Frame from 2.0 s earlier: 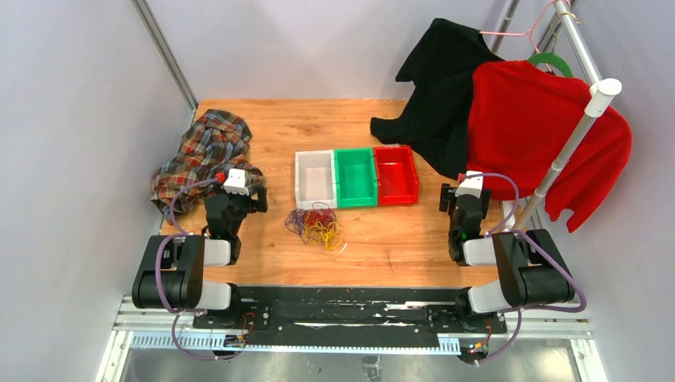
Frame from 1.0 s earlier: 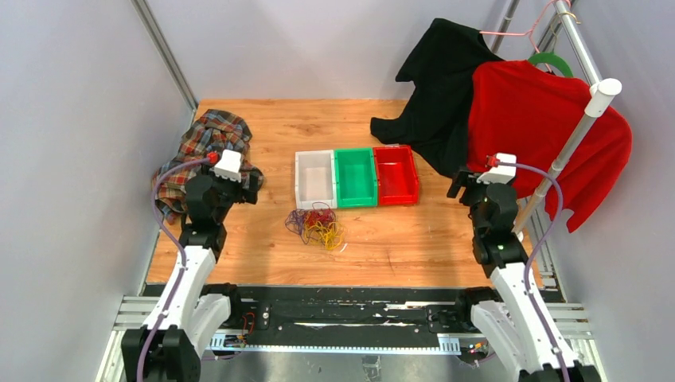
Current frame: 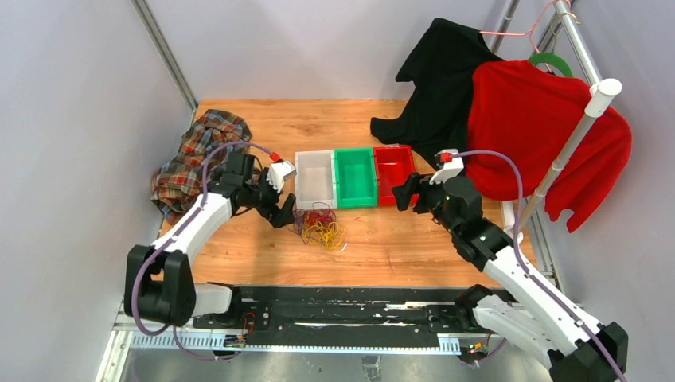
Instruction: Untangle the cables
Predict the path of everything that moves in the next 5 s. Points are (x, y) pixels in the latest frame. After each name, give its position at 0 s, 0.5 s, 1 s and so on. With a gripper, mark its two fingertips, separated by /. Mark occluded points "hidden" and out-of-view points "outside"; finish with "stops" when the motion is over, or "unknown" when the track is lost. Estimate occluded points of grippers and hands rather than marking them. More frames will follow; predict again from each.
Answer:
purple cable: (303, 221) (303, 221) (303, 221) (301, 214) (297, 210) (296, 206) (298, 143) (304, 147) (349, 166) (371, 160) (390, 176)
robot's left gripper: (279, 202)/(295, 220) (293, 201)/(301, 212) (301, 212)/(301, 212) (294, 190)/(294, 190) (291, 181)/(291, 181) (294, 177)/(294, 177) (285, 120)/(285, 120) (287, 109)/(287, 109) (343, 142)/(343, 142) (382, 136)/(382, 136) (391, 138)/(391, 138)
robot's right gripper: (393, 188)/(417, 186) (376, 202)/(395, 196) (365, 206)/(377, 201) (324, 208)/(344, 194) (296, 198)/(315, 184) (289, 190)/(304, 182) (306, 215)/(320, 208) (321, 212)/(341, 202) (363, 177)/(388, 171) (431, 185)/(457, 190) (436, 189)/(460, 195)

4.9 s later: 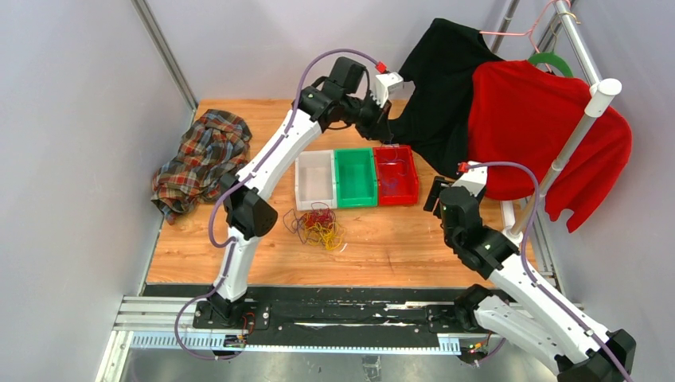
purple cable: (305, 222) (305, 222) (305, 222) (305, 222) (307, 222) (309, 222) (309, 214) (307, 192) (305, 167) (303, 139) (300, 102)
yellow cable: (323, 232) (323, 232) (323, 232) (323, 232) (323, 232) (323, 232) (325, 233) (318, 237) (311, 242) (305, 248) (306, 256)
short red cable: (319, 218) (319, 218) (319, 218) (319, 218) (319, 218) (319, 218) (319, 218) (318, 227) (318, 236) (318, 245) (319, 254)
long red cable: (320, 221) (320, 221) (320, 221) (320, 221) (320, 221) (320, 221) (320, 221) (319, 229) (319, 238) (319, 247) (320, 256)
yellow cable bundle: (326, 235) (326, 235) (326, 235) (326, 235) (326, 235) (326, 235) (327, 236) (319, 240) (310, 244) (303, 249) (304, 257)
purple cable: (316, 224) (316, 224) (316, 224) (316, 224) (316, 224) (316, 224) (316, 224) (316, 230) (316, 238) (316, 246) (316, 254)
robot's left gripper: (391, 138)/(391, 138) (386, 143)/(390, 147) (360, 152)/(376, 173) (283, 199)/(300, 216) (280, 210)/(295, 222) (290, 218)/(290, 218) (296, 197)/(296, 197) (302, 195)/(302, 195) (305, 162)/(305, 162) (292, 95)/(292, 95) (262, 48)/(262, 48)
robot's right gripper: (435, 190)/(460, 195) (433, 188)/(458, 193) (423, 183)/(451, 188) (399, 190)/(425, 190) (385, 195)/(407, 193) (375, 198)/(395, 194) (324, 200)/(346, 190) (300, 197)/(321, 186) (295, 205)/(311, 199) (308, 228)/(321, 223) (317, 236)/(331, 231)

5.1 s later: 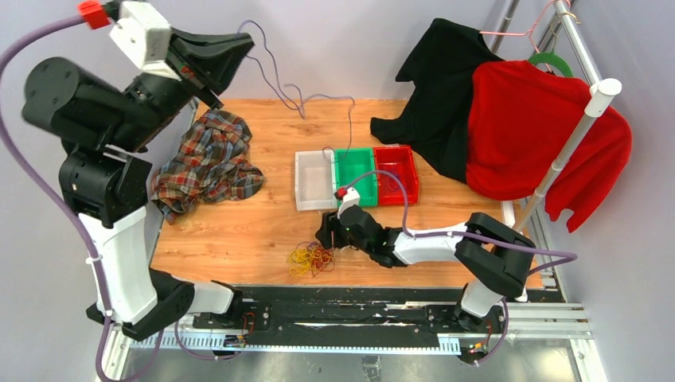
purple cable: (299, 96) (292, 127) (374, 144) (393, 136) (396, 143) (391, 167) (391, 179) stops
robot's left gripper: (252, 37)/(252, 37) (292, 56)/(292, 56) (368, 107)/(368, 107) (398, 102)/(398, 102) (397, 93)/(397, 93) (392, 130)/(392, 130) (390, 161)/(390, 161) (379, 149)/(392, 172) (320, 177)/(334, 202) (299, 237)/(303, 259) (308, 236)/(310, 250)
robot's right gripper: (316, 234)/(331, 229) (327, 207)/(348, 199) (391, 171)/(413, 172) (421, 173)/(441, 178) (426, 179)/(445, 184) (430, 178)/(453, 185) (430, 181)/(453, 188) (429, 180)/(452, 187) (422, 179)/(445, 186) (407, 186)/(431, 191) (396, 190)/(418, 193)

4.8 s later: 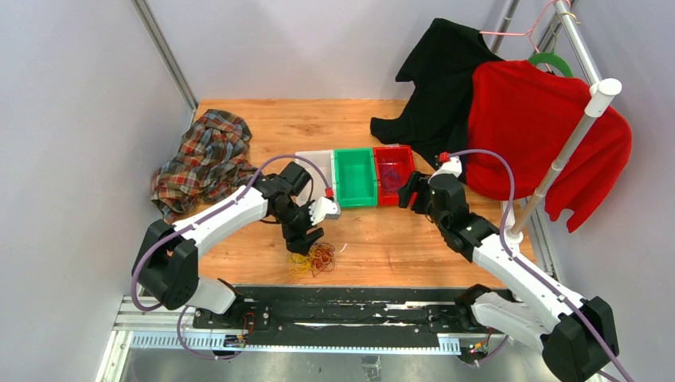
yellow cable: (306, 257) (306, 257) (327, 232) (323, 231) (320, 231) (317, 230) (325, 208) (318, 157) (304, 127) (304, 119) (310, 120)
short red cable: (320, 255) (320, 255) (334, 226) (331, 226) (327, 225) (321, 223) (326, 234) (321, 224) (298, 204) (308, 183) (323, 179)
long red cable: (321, 257) (321, 257) (335, 230) (332, 229) (328, 227) (322, 225) (327, 240) (325, 255) (319, 258) stops
yellow cable bundle: (304, 259) (304, 259) (324, 245) (321, 244) (319, 243) (317, 242) (329, 242) (339, 254) (340, 262) stops
purple cable: (316, 255) (316, 255) (333, 233) (330, 231) (326, 228) (318, 226) (325, 241) (329, 268) (328, 279) stops
robot's left gripper: (304, 237)/(308, 254) (313, 248)/(313, 249) (317, 211)/(317, 211) (314, 205)/(314, 205) (314, 210)/(314, 210) (314, 214)/(314, 214) (319, 185)/(319, 185) (309, 119)/(309, 119) (284, 84)/(284, 84) (289, 85)/(289, 85) (289, 91)/(289, 91)
robot's right gripper: (400, 190)/(423, 193) (388, 191)/(408, 192) (360, 201)/(381, 195) (324, 210)/(344, 196) (310, 209)/(329, 196) (306, 198)/(325, 187) (307, 208)/(324, 201) (320, 226)/(334, 221) (329, 230)/(350, 222) (309, 207)/(330, 191) (297, 191)/(318, 175)

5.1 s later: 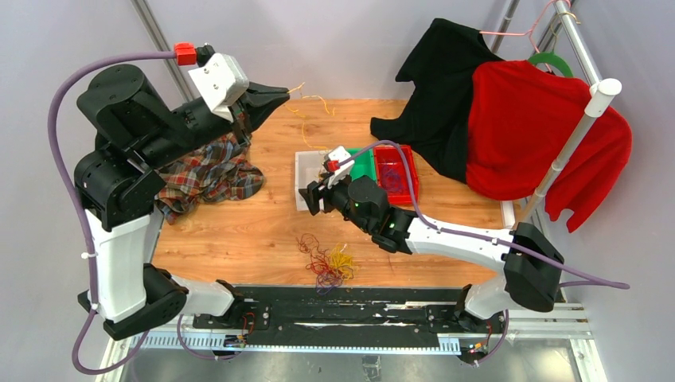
yellow cable: (311, 120) (310, 120) (310, 120) (296, 105) (243, 51) (252, 85) (264, 96) (293, 116) (332, 142) (352, 165) (358, 172)
short red cable: (322, 180) (318, 190) (315, 195) (323, 199) (326, 217) (317, 189) (314, 176) stops
robot's left gripper: (289, 92)/(289, 92) (289, 92)/(289, 92) (291, 93)/(291, 93) (280, 79)/(280, 79) outside (136, 7)/(136, 7) (227, 72)/(227, 72) (274, 86)/(274, 86) (337, 100)/(337, 100) (349, 109)/(349, 109) (357, 124)/(357, 124)
robot's right gripper: (300, 190)/(319, 176) (307, 217)/(324, 200) (307, 209)/(325, 195) (320, 198)/(321, 198) (324, 217)/(325, 216) (306, 176)/(307, 175) (305, 177)/(321, 169) (334, 150)/(356, 143) (404, 154)/(429, 157) (410, 162)/(435, 166) (414, 168)/(437, 172)

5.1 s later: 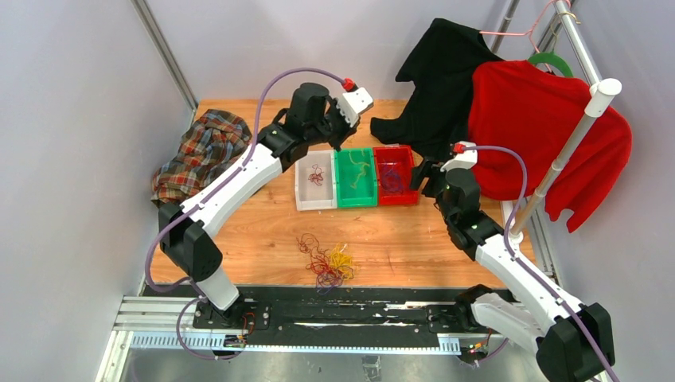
long red cable: (316, 257) (316, 257) (316, 257) (316, 257) (316, 257) (317, 254) (319, 246) (319, 241) (318, 234) (314, 219) (307, 190)
purple cable: (328, 279) (328, 279) (328, 279) (328, 279) (328, 279) (326, 275) (322, 266) (319, 263) (318, 261) (317, 259) (316, 253)
robot's left gripper: (356, 130)/(356, 130) (352, 161)/(352, 161) (354, 175)/(354, 175) (341, 157)/(351, 184) (316, 218)/(316, 245) (315, 239)/(312, 259) (314, 215)/(314, 215) (316, 198)/(316, 198) (316, 183)/(316, 183) (312, 161)/(312, 161) (284, 97)/(284, 97)
robot's right gripper: (414, 168)/(438, 171) (414, 168)/(437, 171) (414, 167)/(437, 171) (411, 170)/(435, 172) (403, 177)/(427, 177) (401, 180)/(419, 178) (407, 178)/(414, 178) (370, 192)/(387, 187) (311, 206)/(327, 194) (300, 204)/(313, 194) (303, 221)/(312, 216)

